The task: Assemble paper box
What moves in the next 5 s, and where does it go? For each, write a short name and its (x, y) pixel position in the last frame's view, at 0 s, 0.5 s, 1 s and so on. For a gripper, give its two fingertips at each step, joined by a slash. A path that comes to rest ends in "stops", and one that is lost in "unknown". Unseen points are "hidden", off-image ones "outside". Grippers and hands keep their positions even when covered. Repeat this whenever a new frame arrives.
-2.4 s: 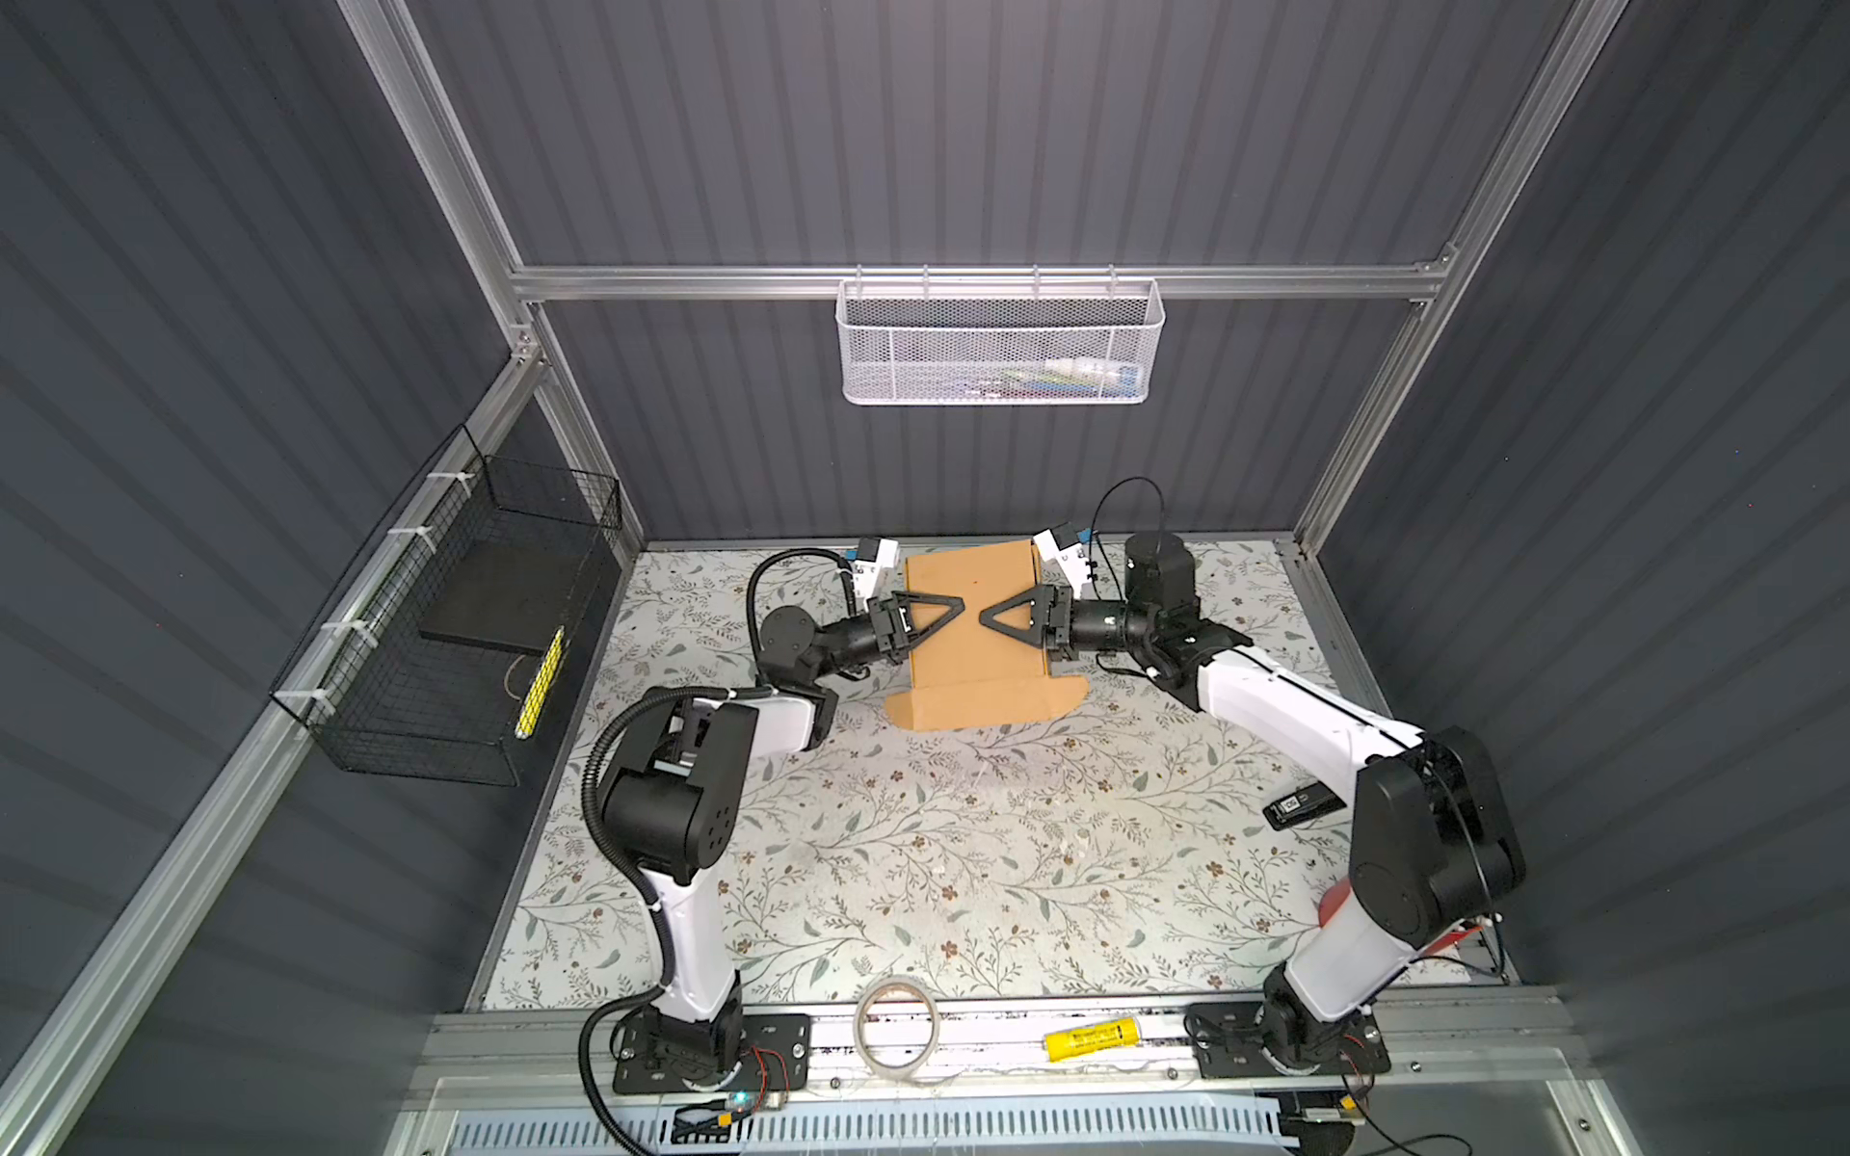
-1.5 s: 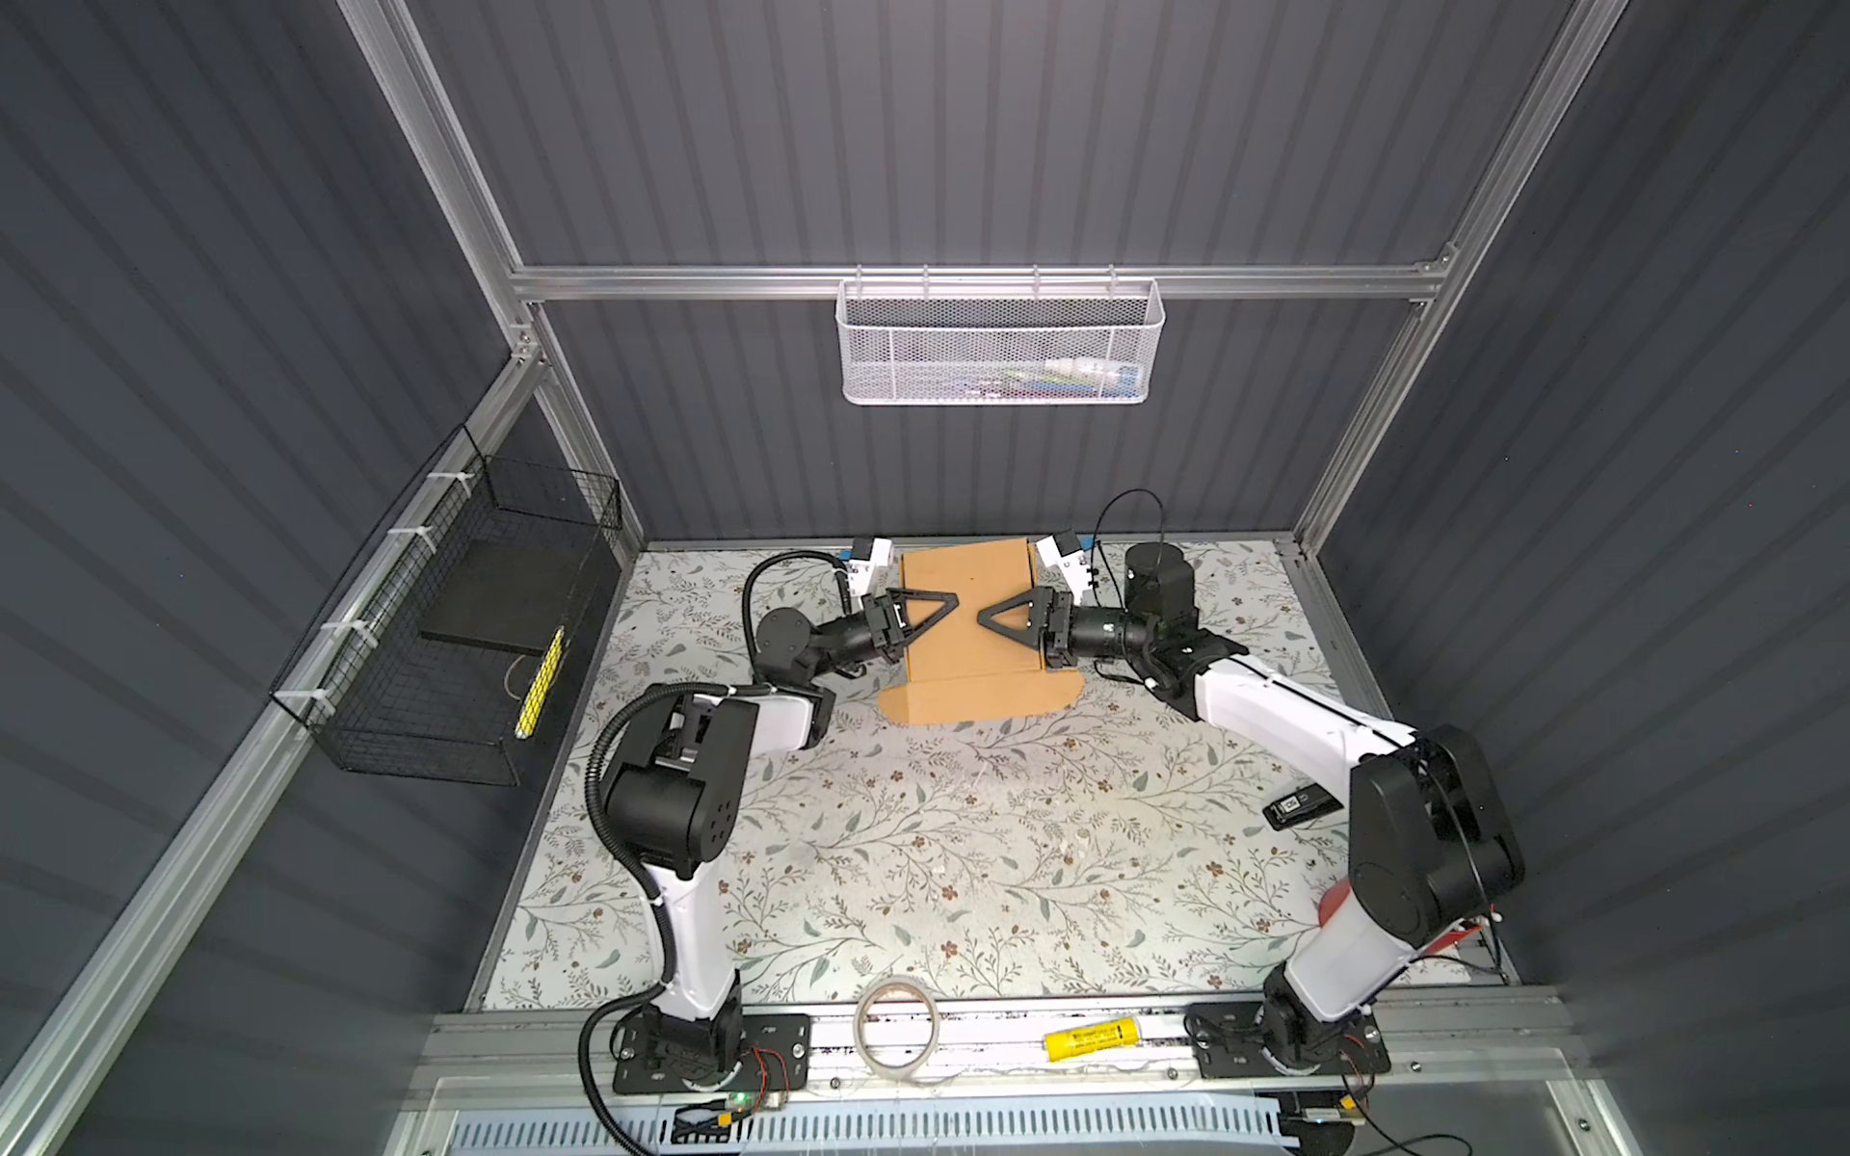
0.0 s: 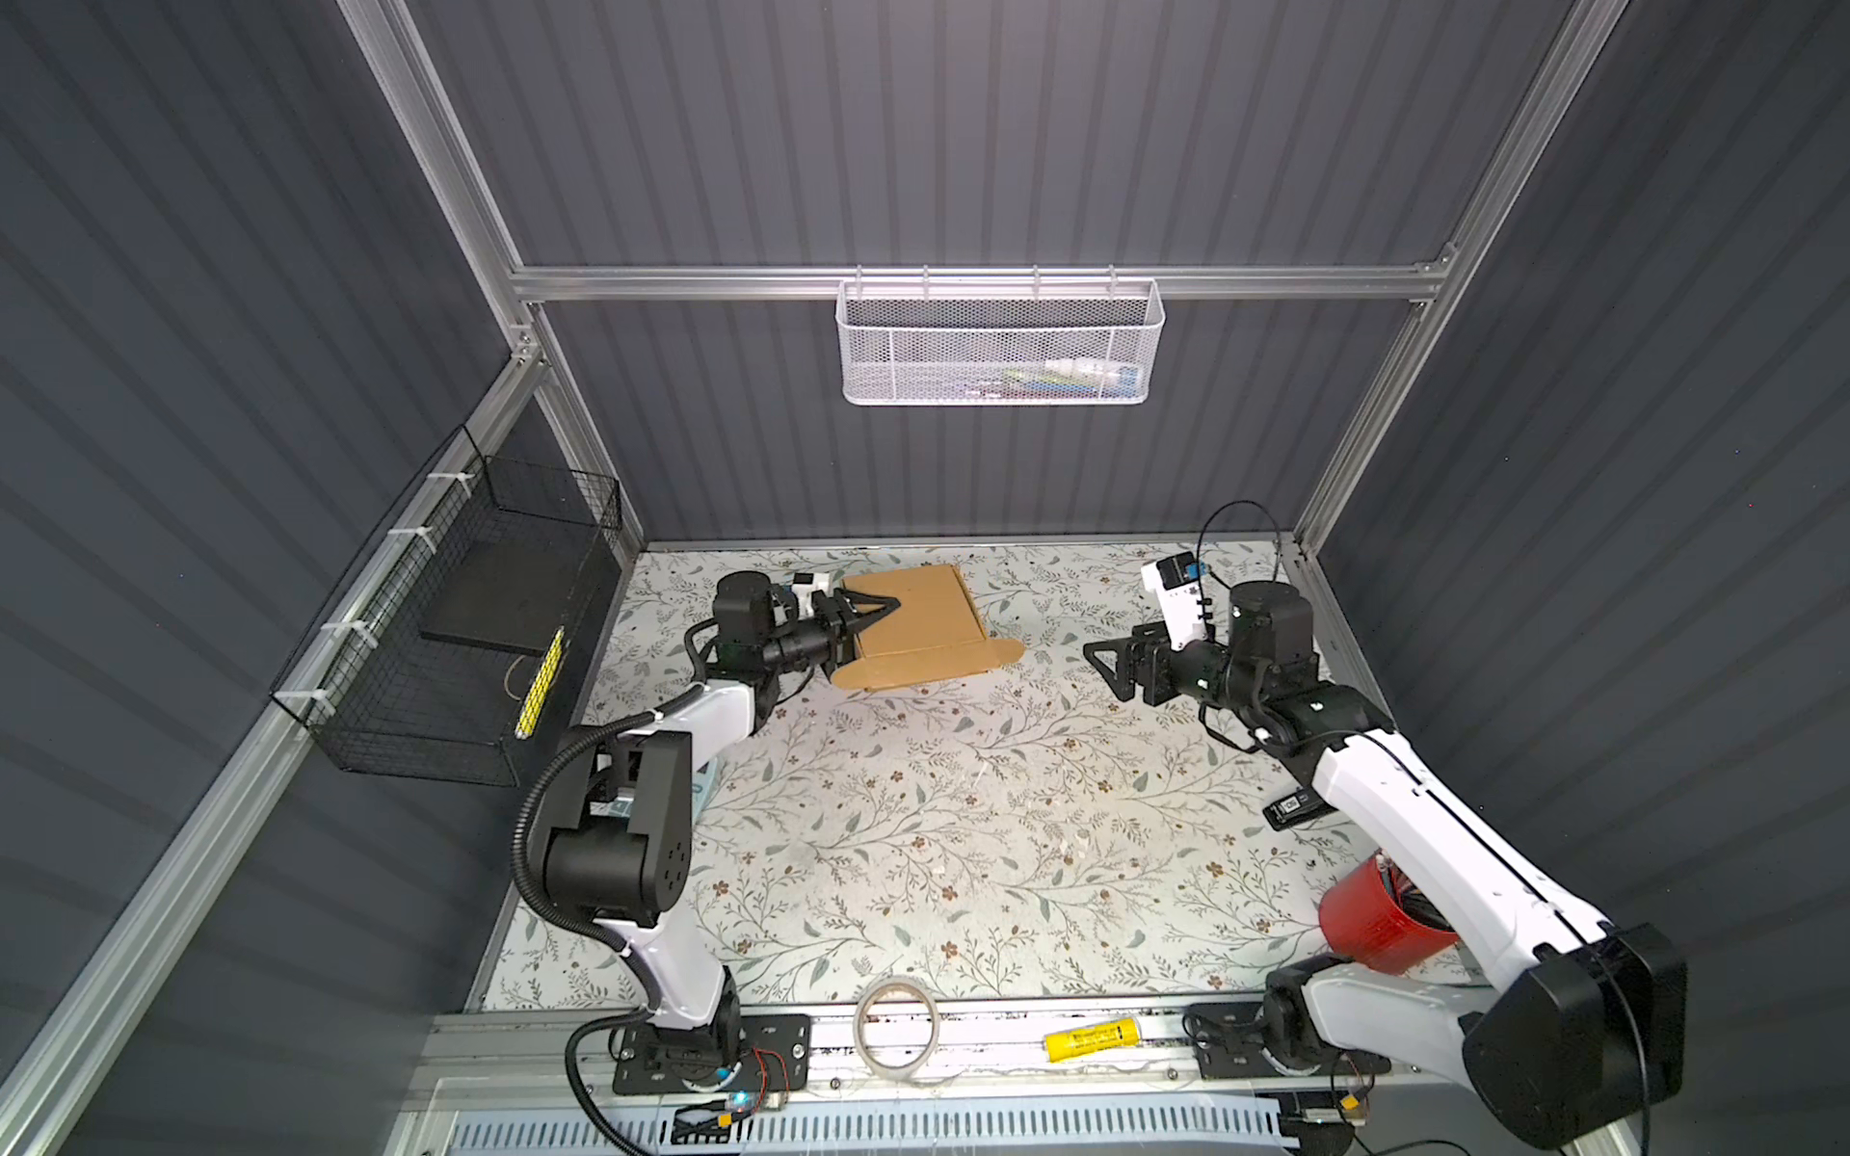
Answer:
brown cardboard box: (916, 630) (916, 644) (916, 658) (912, 684) (904, 702) stops
robot's left gripper: (894, 630)/(896, 602) (887, 649)/(891, 617) (885, 661)/(890, 626) (881, 682)/(891, 645) (875, 713)/(894, 679) stops
robot's right gripper: (1088, 650)/(1131, 630) (1081, 661)/(1126, 635) (1056, 690)/(1095, 655) (1031, 728)/(1068, 684) (1023, 759)/(1054, 707) (993, 778)/(1018, 715) (964, 779)/(985, 713) (947, 771)/(969, 703) (942, 767)/(961, 696) (933, 774)/(950, 701) (915, 771)/(938, 701)

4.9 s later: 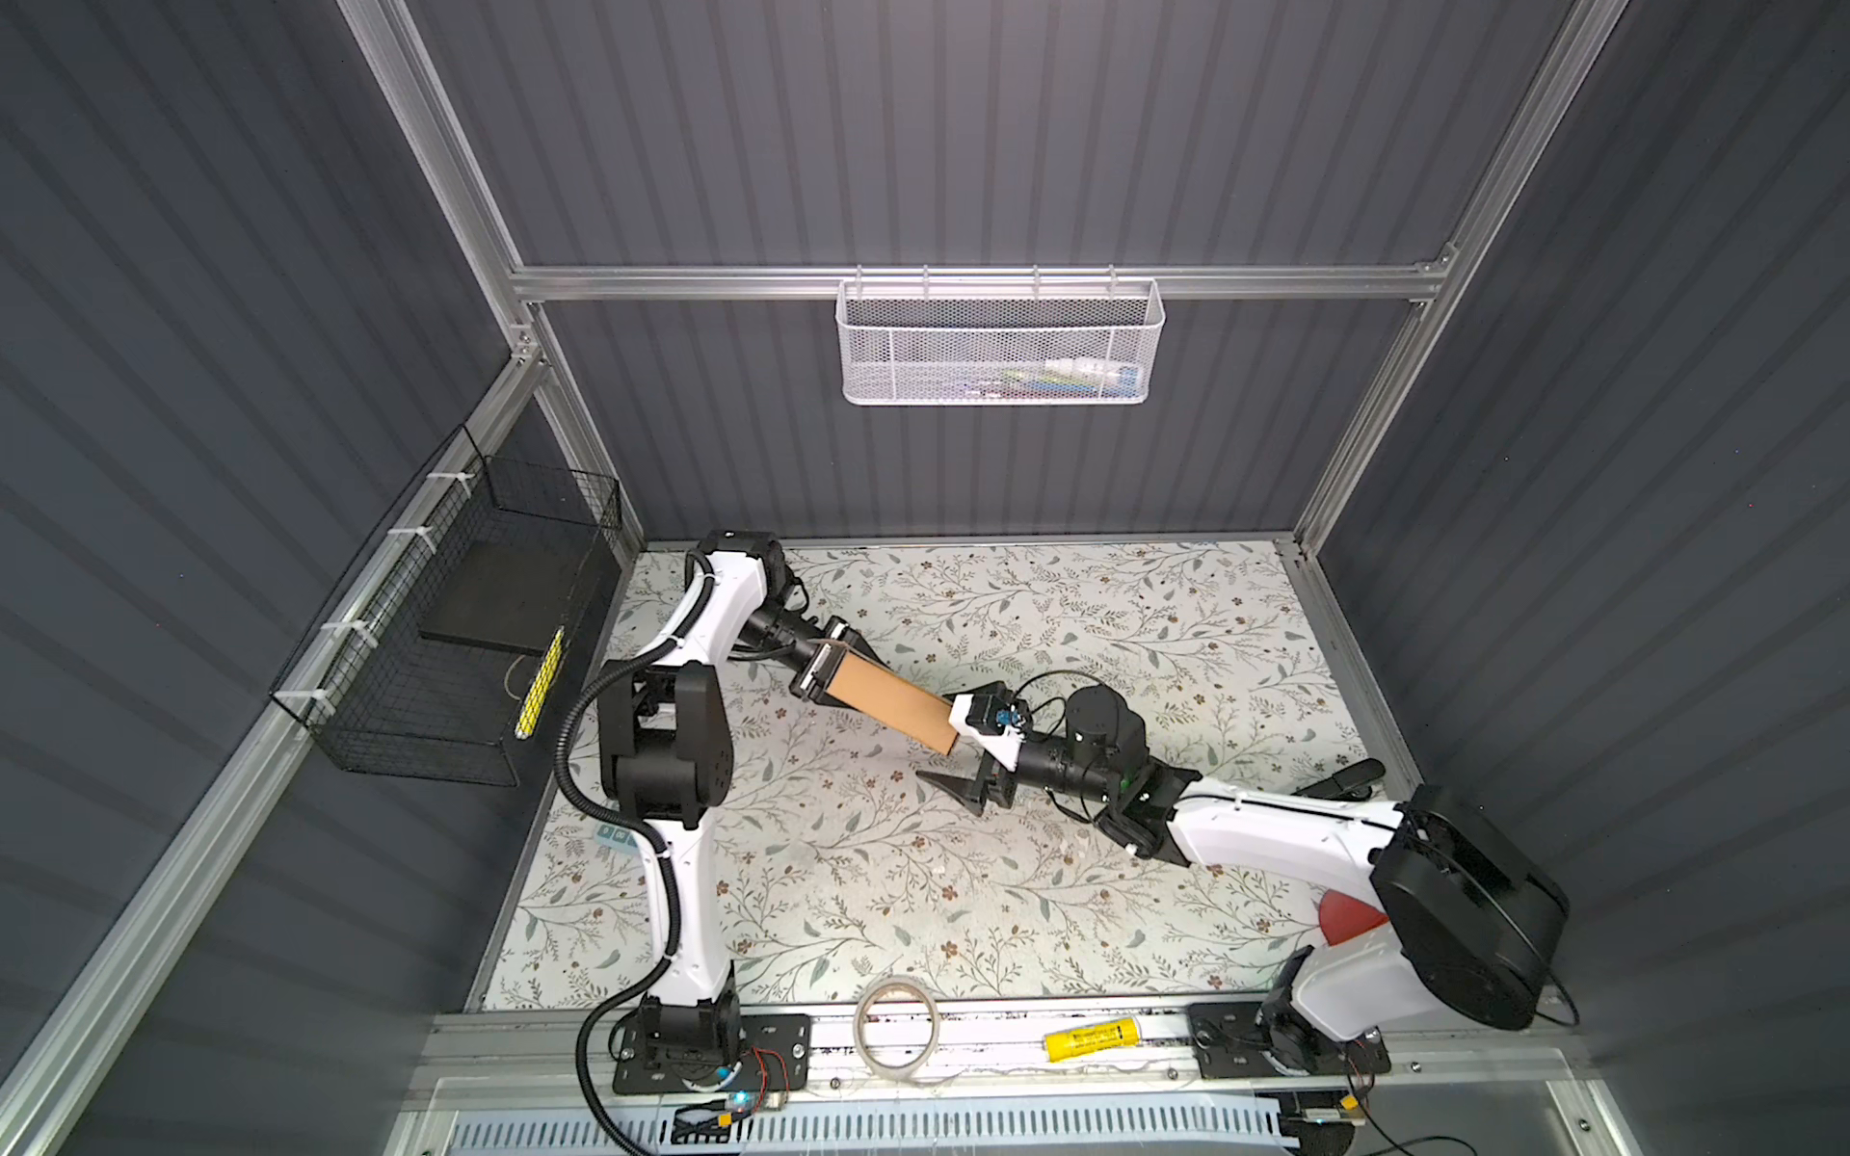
brown cardboard box: (896, 705) (899, 705) (899, 702) (899, 702) (904, 695) (926, 707) (948, 722) (958, 737) (964, 753) (968, 761) (970, 767)
robot's left gripper: (876, 712)/(896, 677) (880, 712)/(901, 679) (882, 712)/(902, 679) (882, 713)/(902, 679) (880, 713)/(907, 669) (870, 685)/(898, 641) (855, 670)/(885, 631) (813, 672)/(847, 640) (799, 635)/(841, 615) (801, 610)/(849, 603) (820, 623)/(862, 623)
robot's right gripper: (919, 774)/(940, 703) (910, 750)/(938, 691) (912, 736)/(935, 693) (913, 734)/(933, 696) (916, 730)/(936, 692) (938, 735)/(959, 697) (964, 761)/(984, 723) (985, 780)/(1005, 741) (987, 787)/(1005, 749) stops

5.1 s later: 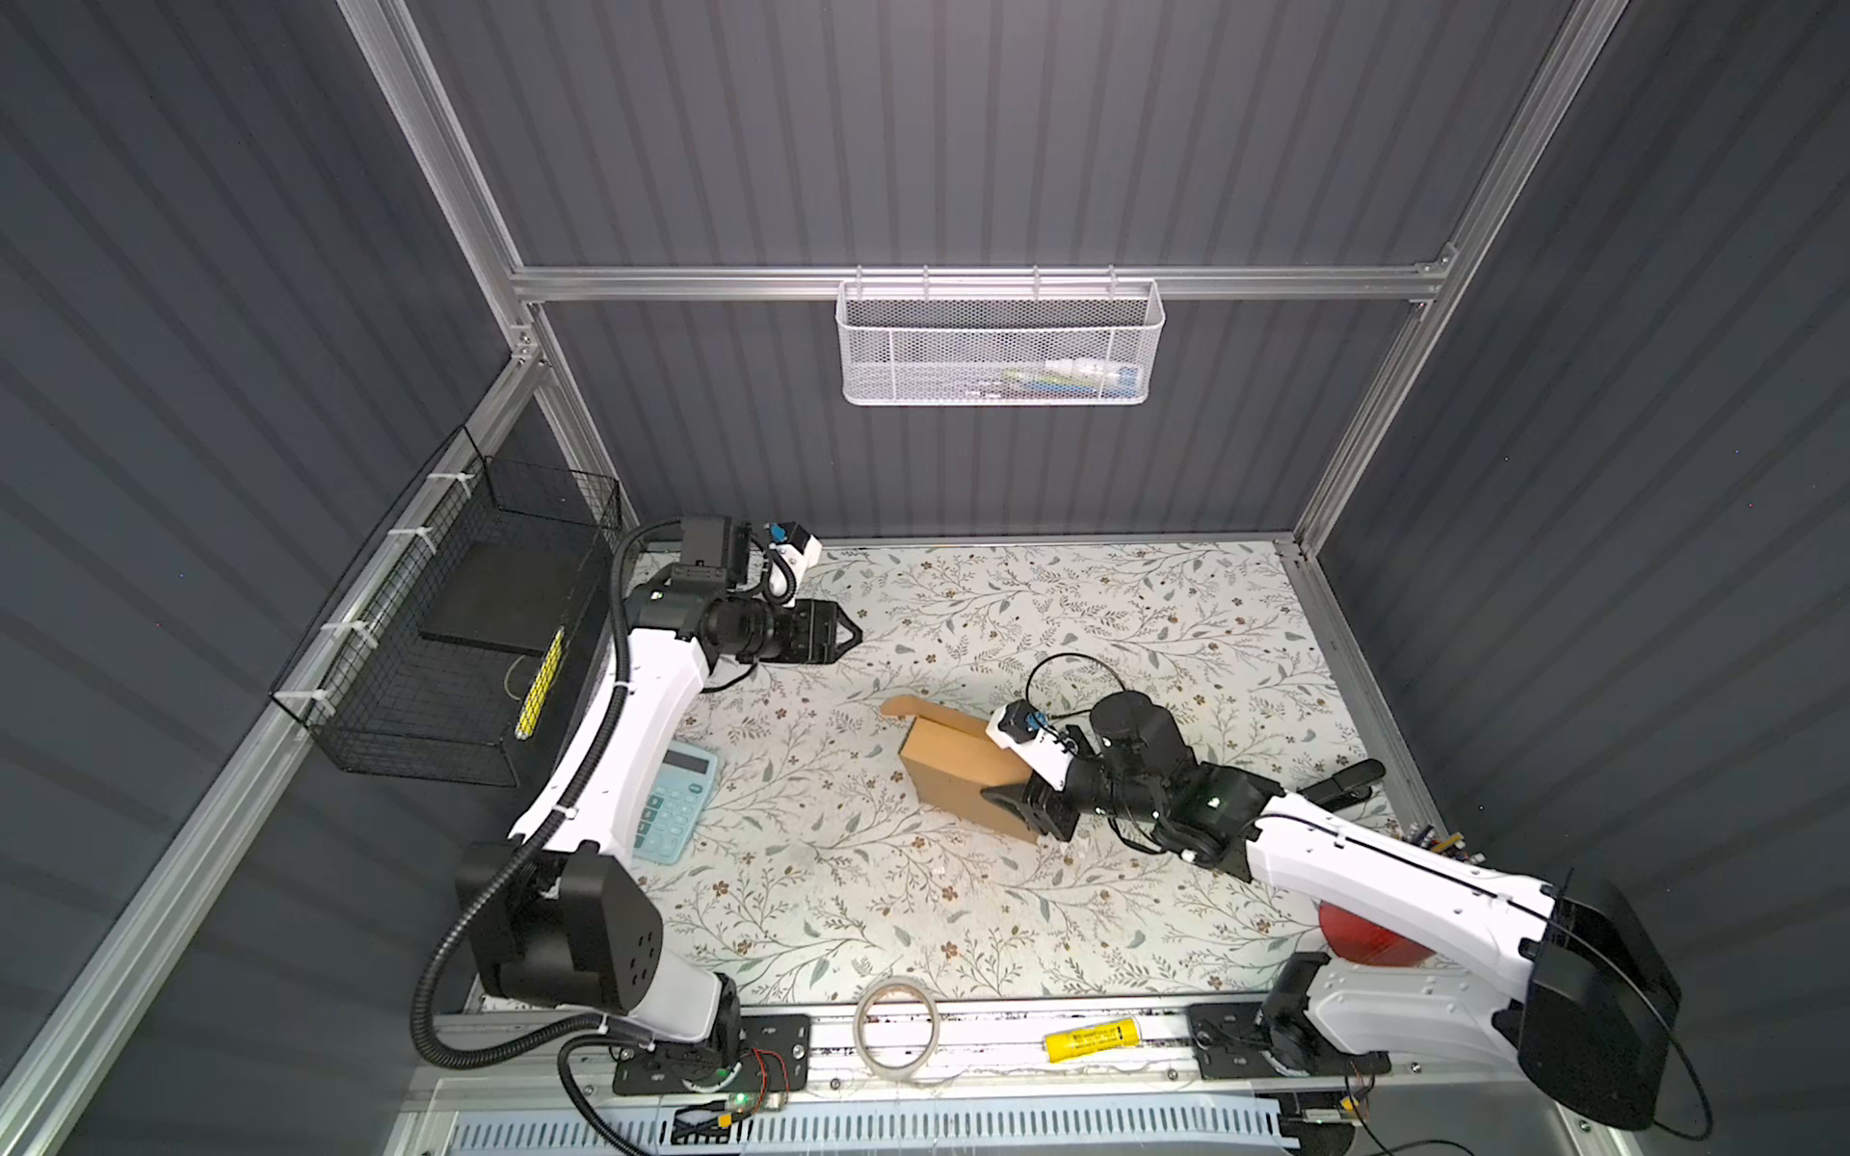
robot's left gripper: (820, 635)/(860, 636) (852, 670)/(888, 674) (884, 694)/(918, 702) (888, 695)/(919, 702) (894, 706)/(916, 709) (902, 702)/(916, 704) (905, 702)/(915, 703) (904, 701)/(912, 701) stops

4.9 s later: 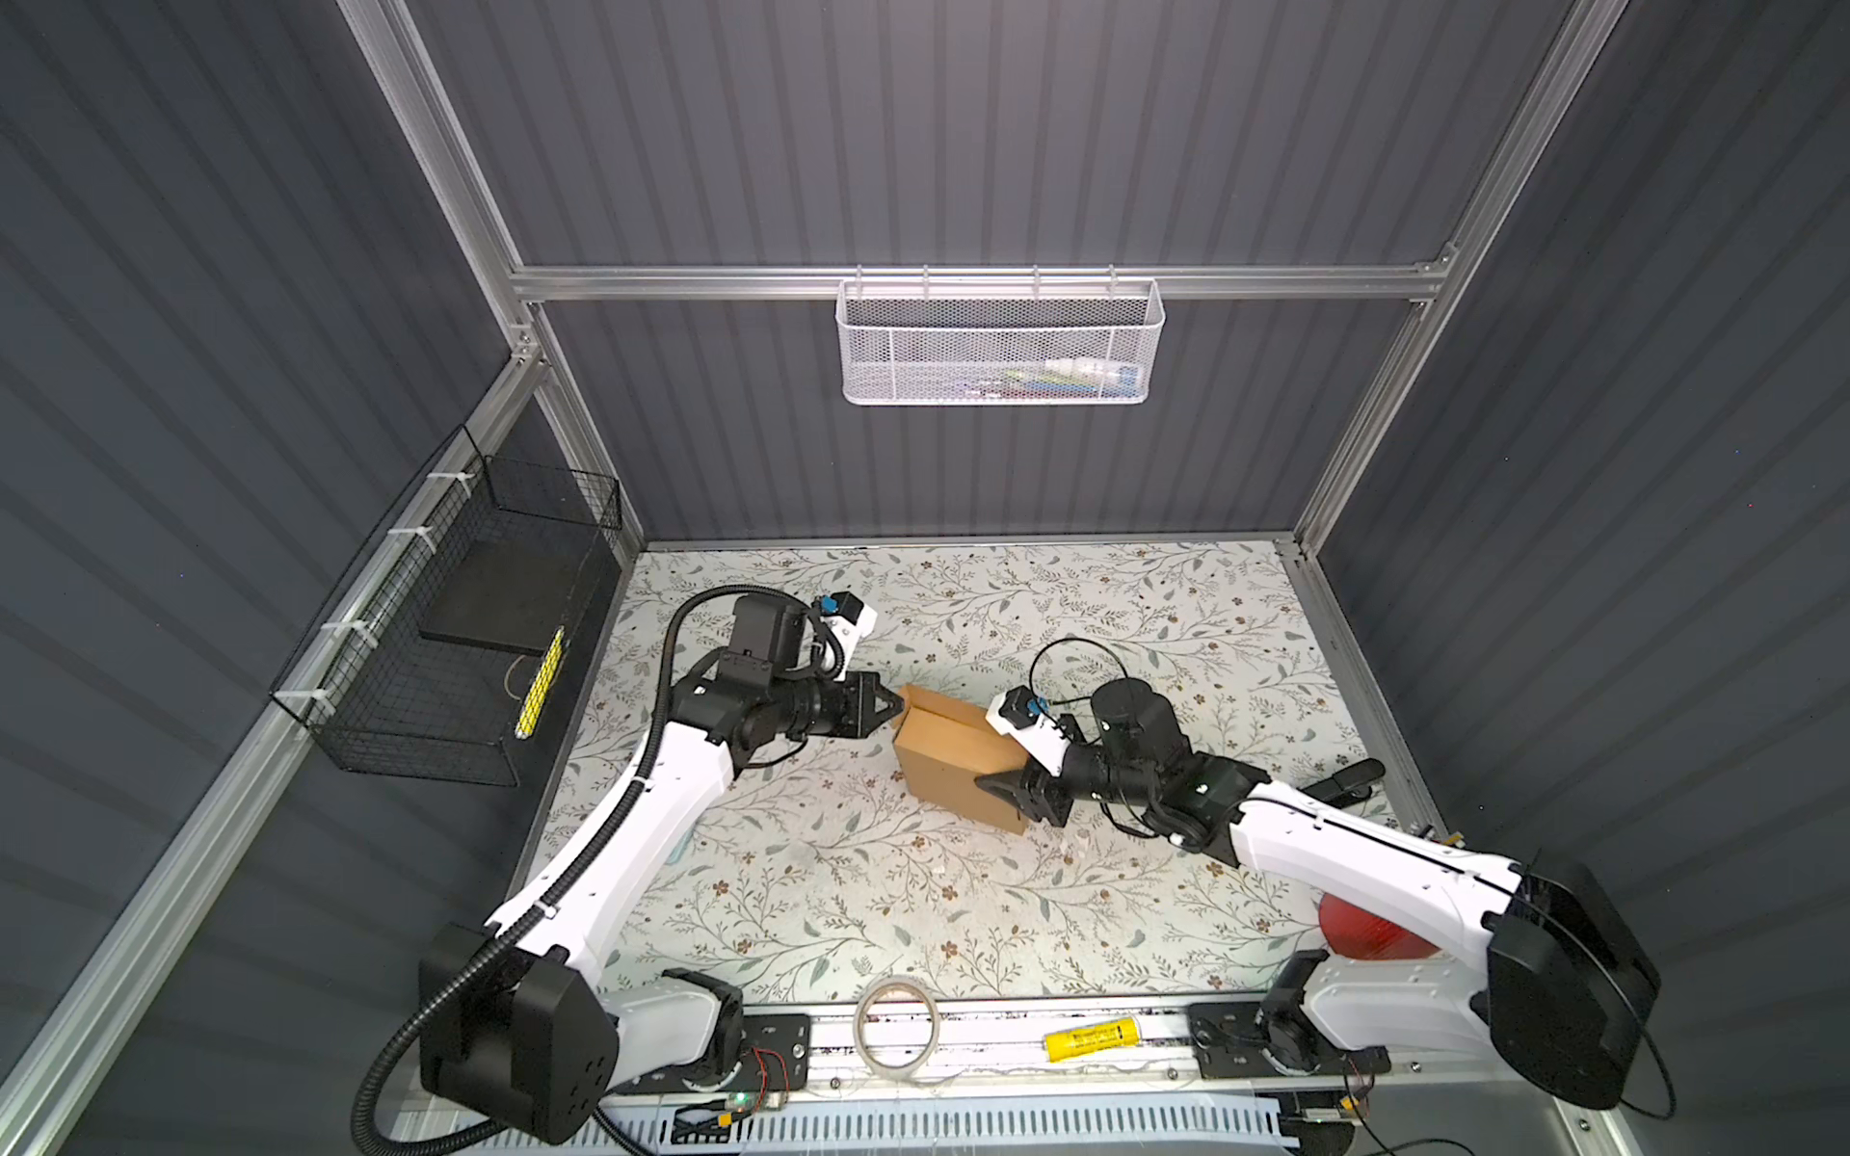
robot's right gripper: (977, 779)/(991, 744) (971, 786)/(985, 751) (970, 790)/(986, 749) (972, 792)/(987, 751) (971, 792)/(986, 754) (972, 790)/(986, 755) (972, 790)/(987, 752) (973, 791)/(989, 751) (985, 795)/(1004, 750) (1005, 796)/(1027, 751) (1035, 785)/(1059, 745)

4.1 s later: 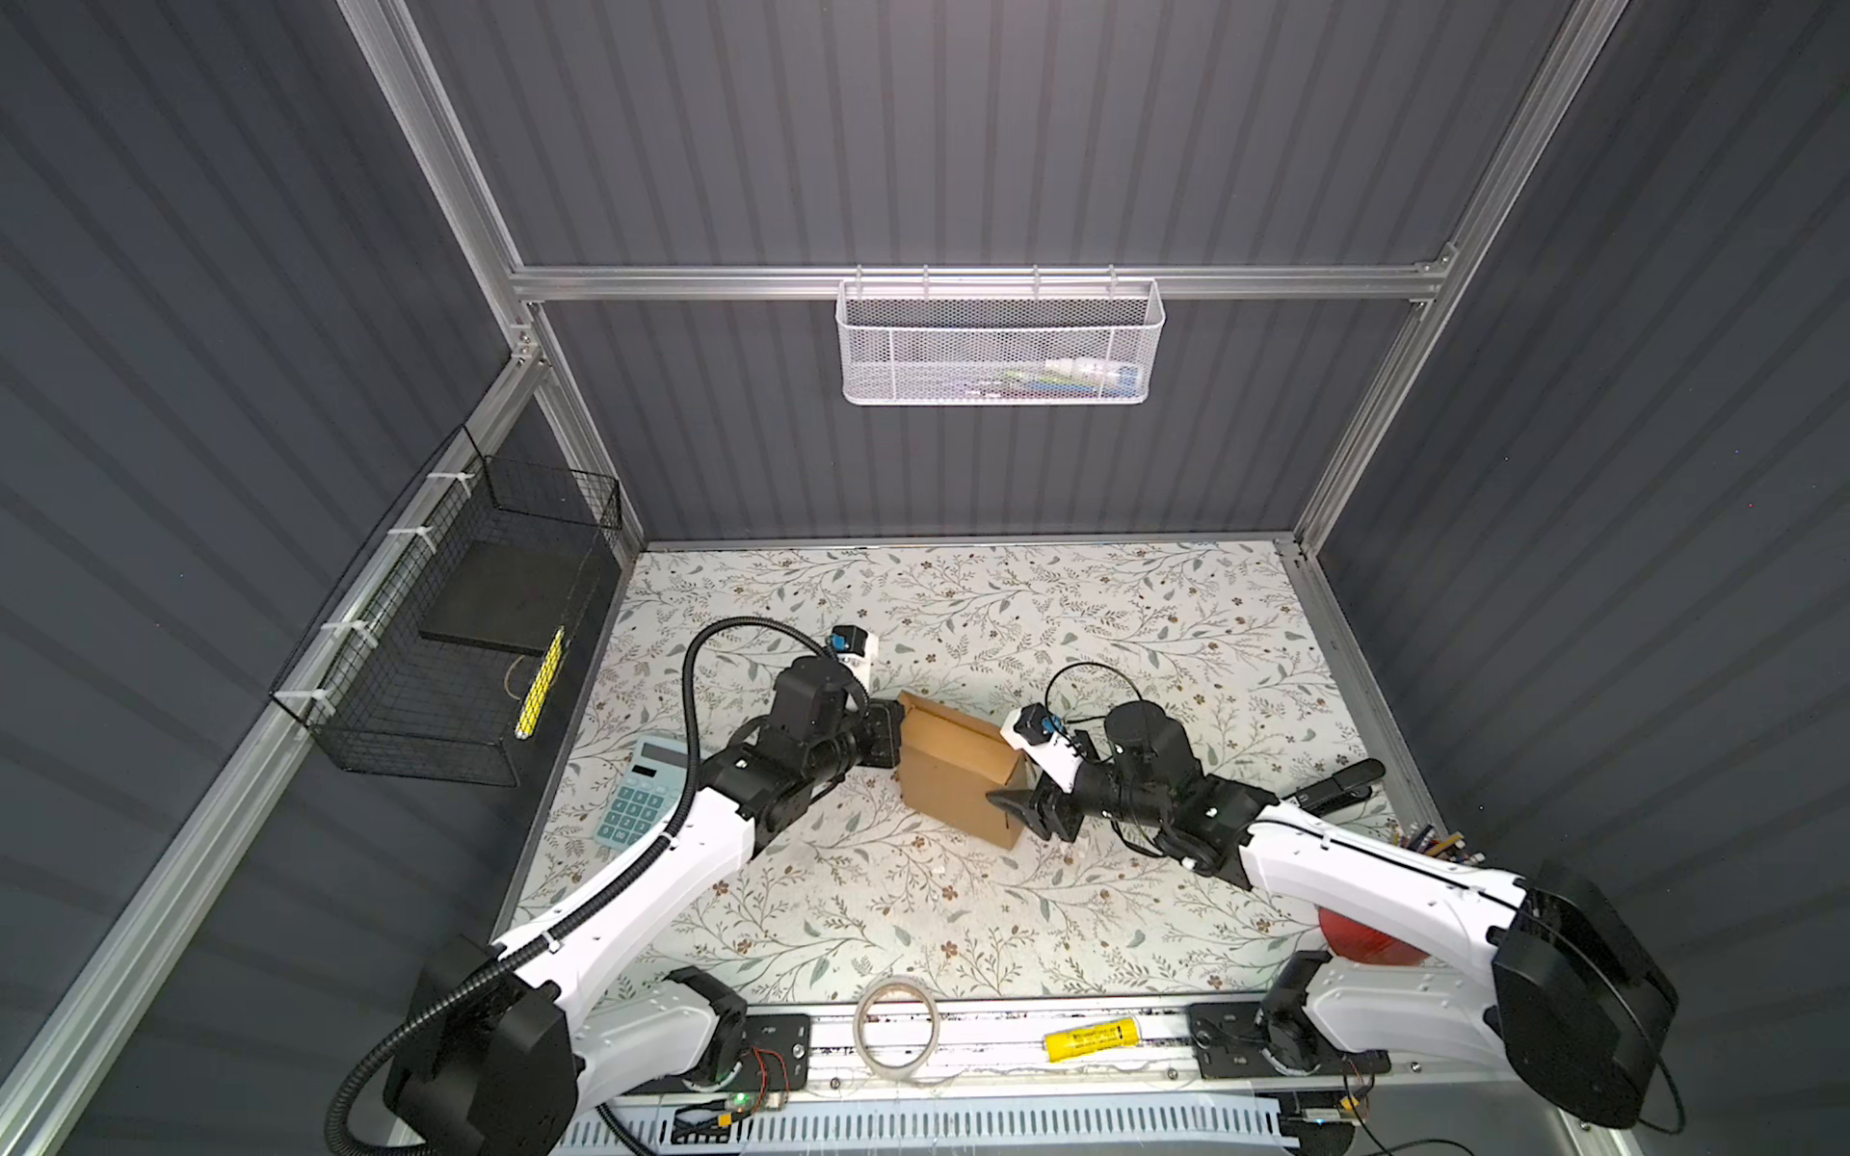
robot's right gripper: (988, 795)/(1007, 751) (1011, 795)/(1033, 750) (1040, 776)/(1063, 742) (1044, 726)/(1058, 714) (1037, 751)/(1049, 741) (1036, 745)/(1044, 739) (1046, 733)/(1057, 725) (1041, 737)/(1049, 730) (1035, 737)/(1038, 734) stops

